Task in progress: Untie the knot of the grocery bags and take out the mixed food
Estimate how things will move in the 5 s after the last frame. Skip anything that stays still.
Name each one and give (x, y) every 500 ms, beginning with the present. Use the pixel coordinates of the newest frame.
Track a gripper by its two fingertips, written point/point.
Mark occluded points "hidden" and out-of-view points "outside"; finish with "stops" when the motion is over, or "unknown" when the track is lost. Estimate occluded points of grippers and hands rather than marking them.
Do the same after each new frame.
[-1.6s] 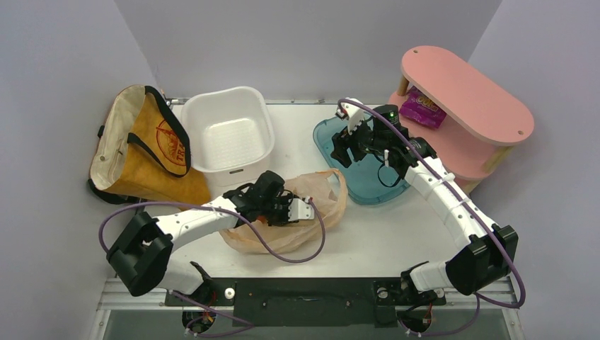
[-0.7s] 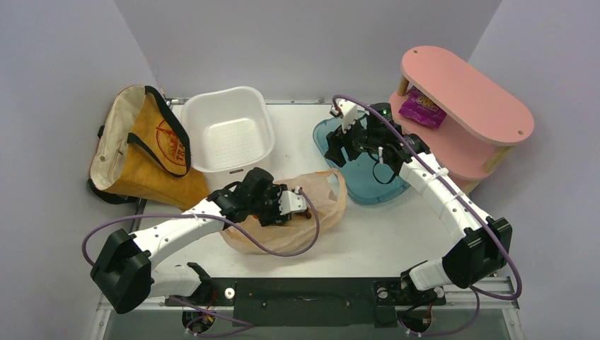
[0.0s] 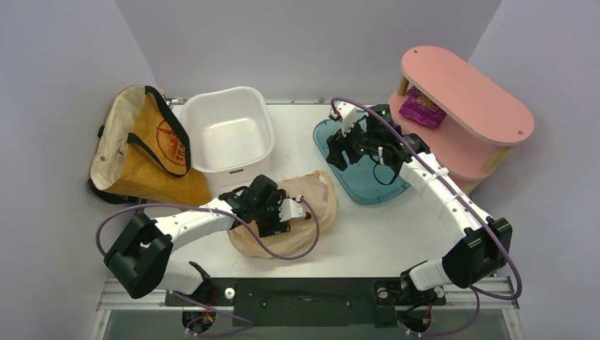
green avocado: hidden hidden (268, 181) (262, 169) (256, 157) (251, 144) (253, 144) (256, 144) stops
robot's left gripper: (274, 208)/(277, 230) (277, 203)/(280, 222) (262, 174)/(268, 194) (224, 136)/(239, 145) (215, 123)/(237, 132) (209, 114)/(235, 129) (269, 184)/(272, 217) (285, 196)/(282, 222) (286, 187)/(284, 213) (270, 177)/(276, 206) (263, 195)/(268, 224)
robot's right gripper: (327, 160)/(339, 146) (327, 161)/(339, 147) (329, 159)/(340, 146) (328, 160)/(339, 147) (329, 159)/(340, 146) (329, 160)/(341, 147) (324, 174)/(335, 160) (325, 182)/(337, 167) (322, 189)/(336, 175) (317, 187)/(332, 163) (300, 200)/(309, 172)

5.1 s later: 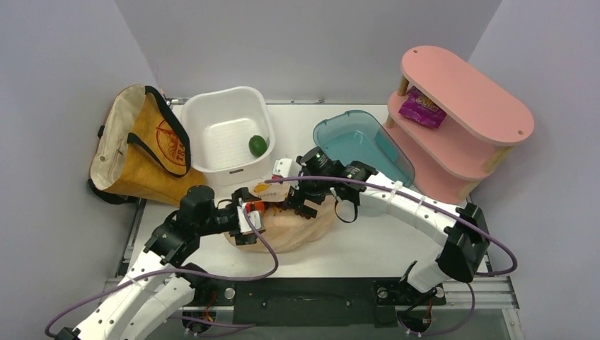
translucent peach plastic bag: (281, 214) (284, 209) (282, 210) (283, 208) (283, 205) (283, 201) (282, 205) stops
bunch of dark red grapes: (287, 206) (285, 202) (286, 202) (284, 202) (283, 201) (282, 199) (282, 201) (288, 171) (248, 145) (228, 148) hidden
robot's left gripper: (261, 199)/(266, 229) (269, 206)/(268, 234) (284, 197)/(284, 211) (285, 190)/(285, 210) (285, 184)/(285, 206) (286, 187)/(285, 203) (283, 198)/(283, 201) (288, 169)/(289, 173) (231, 110)/(235, 112) (225, 122)/(230, 124) (217, 99)/(232, 112)
robot's right gripper: (300, 209)/(307, 181) (312, 183)/(313, 181) (304, 189)/(305, 187) (307, 180)/(308, 179) (304, 181)/(304, 180) (308, 177)/(309, 176) (310, 181)/(311, 180) (312, 183)/(313, 182) stops

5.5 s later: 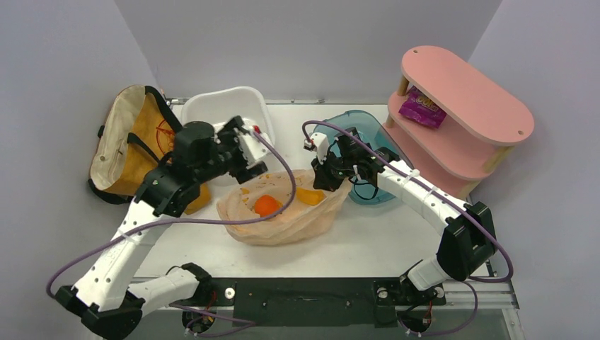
orange fruit: (265, 206) hidden (272, 207) (272, 206) (273, 205) (272, 209) (265, 178) (232, 129) (230, 145) (225, 136) (219, 125)
robot's left gripper: (248, 132)/(262, 160) (282, 197)/(284, 224) (270, 187)/(278, 217) (267, 189)/(274, 218) (265, 185)/(275, 211) (267, 204)/(273, 223) (284, 170)/(293, 193) (230, 134)/(248, 141) (216, 130)/(241, 135) (223, 133)/(247, 147) (250, 175)/(269, 197)
robot's right gripper: (313, 187)/(314, 186) (313, 187)/(314, 186) (315, 189)/(316, 187) (314, 190)/(315, 188) (312, 189)/(313, 188) (312, 190)/(313, 189) (314, 189)/(315, 188) (316, 184)/(316, 183) (314, 183)/(323, 162) (304, 185)/(307, 171) (310, 207)/(310, 205)

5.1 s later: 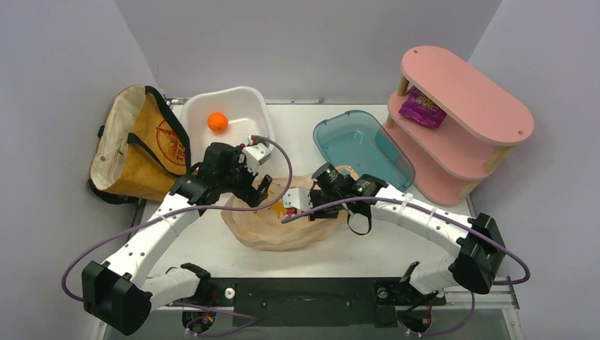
translucent peach plastic bag: (284, 210) (291, 204) (296, 202) (303, 207) (307, 207) (308, 210) (297, 212) (291, 210) (287, 208) (285, 206) (283, 203)
yellow bell pepper: hidden hidden hidden (310, 194) (310, 192) (311, 206) (313, 215) (317, 213) (312, 208) (299, 196) (300, 166)
robot's left gripper: (247, 176)/(267, 195) (249, 185)/(255, 189) (272, 184)/(274, 188) (275, 178)/(282, 189) (293, 186)/(294, 188) (296, 189)/(296, 191) (281, 193)/(283, 196) (274, 188)/(278, 193) (269, 184)/(275, 189) (266, 180)/(271, 184) (264, 181)/(269, 183)
robot's right gripper: (315, 212)/(315, 210) (319, 202)/(322, 182) (328, 215)/(329, 193) (324, 214)/(327, 192) (323, 212)/(327, 190) (320, 213)/(324, 190) (318, 224)/(315, 202) (315, 223)/(310, 204) (313, 221)/(308, 202) (301, 208)/(300, 187) (288, 164)/(298, 141)

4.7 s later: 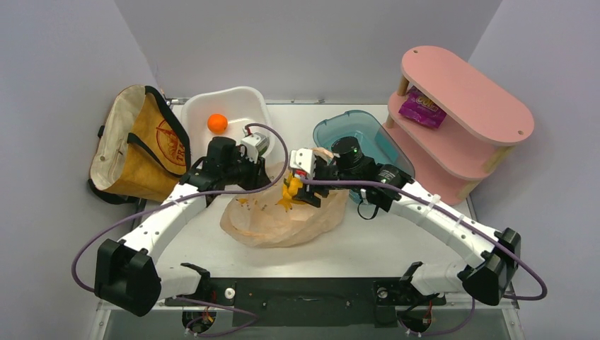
translucent peach plastic bag: (284, 205) (282, 201) (278, 201) (280, 205) (280, 208) (280, 209) (280, 209) (279, 209) (281, 205) (294, 179) (296, 156)
yellow bell pepper: (293, 191) (305, 150) (297, 186) (300, 188) (299, 190) (298, 193) (297, 189) (292, 175) (316, 128) (365, 135) (371, 146)
robot's left gripper: (265, 179)/(271, 182) (266, 179)/(270, 181) (267, 179)/(270, 180) (271, 183)/(273, 184) (269, 185)/(270, 186) (269, 188)/(270, 189) (267, 192)/(268, 194) (261, 191)/(262, 193) (263, 188)/(264, 189) (276, 138)/(278, 138) (263, 109)/(265, 109)
robot's right gripper: (292, 196)/(295, 174) (298, 136)/(312, 119) (341, 101)/(342, 101) (310, 173)/(317, 160) (299, 187)/(302, 169) (303, 203)/(300, 179) (299, 199)/(297, 184) (295, 188)/(297, 169) (308, 141)/(320, 128) (367, 141)/(385, 139) (364, 149)/(383, 147)

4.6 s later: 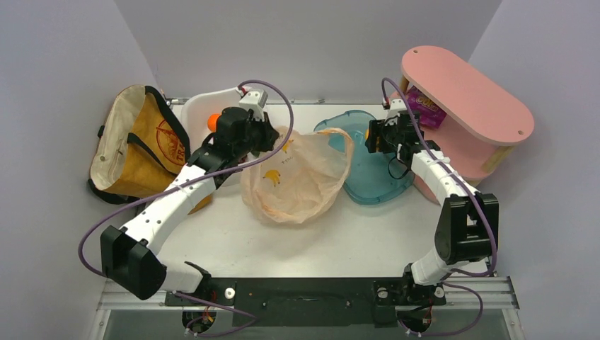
translucent peach plastic bag: (296, 176) (296, 153) (296, 159) (292, 167) stops
yellow bell pepper: (372, 137) (371, 147) (353, 166) (350, 170) (348, 169) (345, 165) (346, 164) (348, 165) (346, 168) hidden hidden
mustard canvas tote bag: (147, 150) (147, 150) (147, 150) (147, 150) (149, 150) (155, 151) (171, 160) (206, 203) (215, 203) stops
robot's left gripper: (276, 133)/(278, 133) (264, 107)/(266, 107) (278, 118)/(286, 118) (223, 106)/(236, 108) (106, 134)/(122, 131) (121, 154)/(136, 154) (176, 172)/(190, 175) (242, 185)/(251, 192) (204, 173)/(218, 178) (192, 174)/(209, 176) (214, 191)/(227, 203)
robot's right gripper: (367, 144)/(385, 141) (362, 149)/(382, 146) (343, 152)/(357, 147) (329, 151)/(337, 147) (328, 129)/(344, 122) (329, 133)/(345, 125) (312, 141)/(328, 128) (286, 149)/(300, 131) (246, 164)/(259, 140) (235, 184)/(242, 171) (259, 152)/(260, 149)

